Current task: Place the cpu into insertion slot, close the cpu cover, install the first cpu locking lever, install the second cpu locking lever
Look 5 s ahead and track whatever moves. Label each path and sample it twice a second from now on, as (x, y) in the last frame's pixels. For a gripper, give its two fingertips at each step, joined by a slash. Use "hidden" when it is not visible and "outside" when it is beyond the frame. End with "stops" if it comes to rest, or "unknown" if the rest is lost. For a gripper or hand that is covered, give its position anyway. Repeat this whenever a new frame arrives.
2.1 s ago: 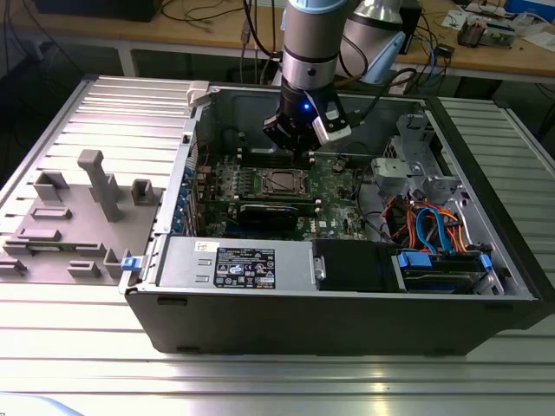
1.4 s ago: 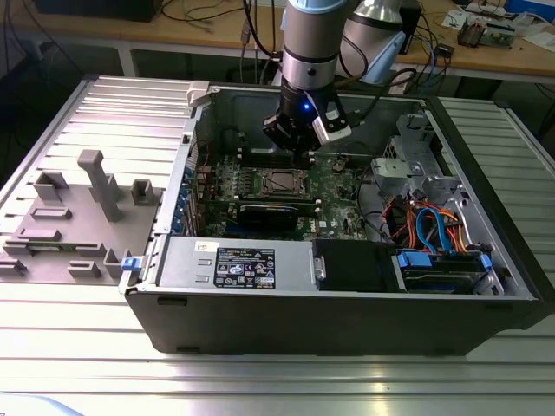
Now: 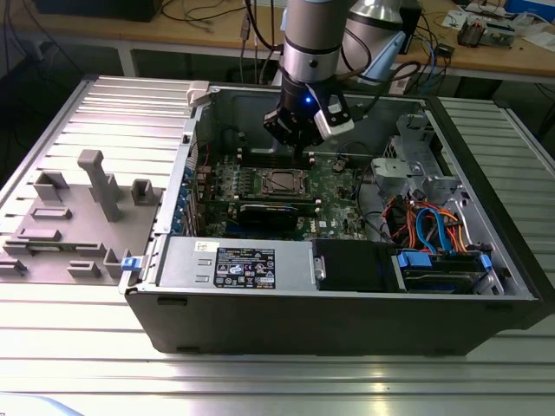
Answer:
gripper: (297, 158)/(297, 158) (297, 161)/(297, 161) (297, 161)/(297, 161) (297, 161)/(297, 161) (297, 161)/(297, 161) (297, 163)/(297, 163) (297, 164)/(297, 164) (297, 163)/(297, 163) (298, 161)/(297, 161) (297, 166)/(297, 166) (294, 170)/(294, 170)

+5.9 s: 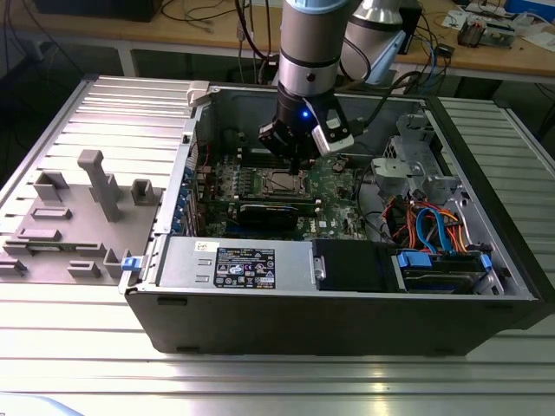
gripper: (294, 172)/(294, 172) (294, 173)/(294, 173) (293, 176)/(292, 176) (290, 179)/(290, 179) (288, 182)/(288, 182) (282, 183)/(281, 183) (275, 186)/(275, 186) (274, 188)/(273, 188) stops

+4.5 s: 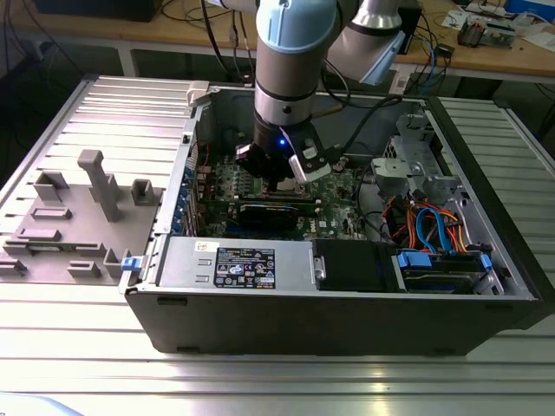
gripper: (272, 189)/(272, 189) (272, 189)/(271, 189) (269, 190)/(268, 190) (267, 191)/(267, 191) (266, 190)/(266, 190) (266, 191)/(266, 191) (266, 191)/(266, 191) (266, 193)/(266, 193) (265, 195)/(265, 195) stops

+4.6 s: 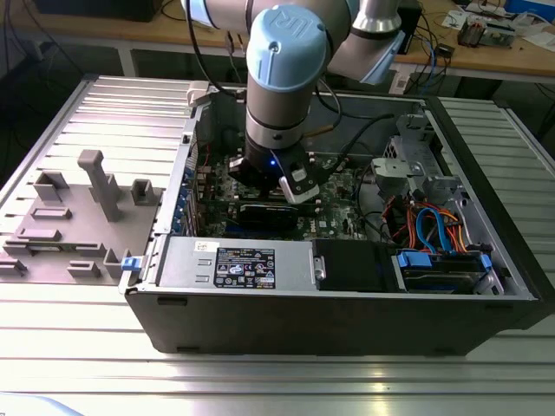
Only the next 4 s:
gripper: (264, 196)/(264, 196) (263, 197)/(263, 197) (261, 197)/(260, 197) (260, 197)/(260, 197) (260, 197)/(259, 197) (258, 196)/(258, 196) (258, 194)/(257, 194) (257, 190)/(257, 190) (257, 181)/(257, 181)

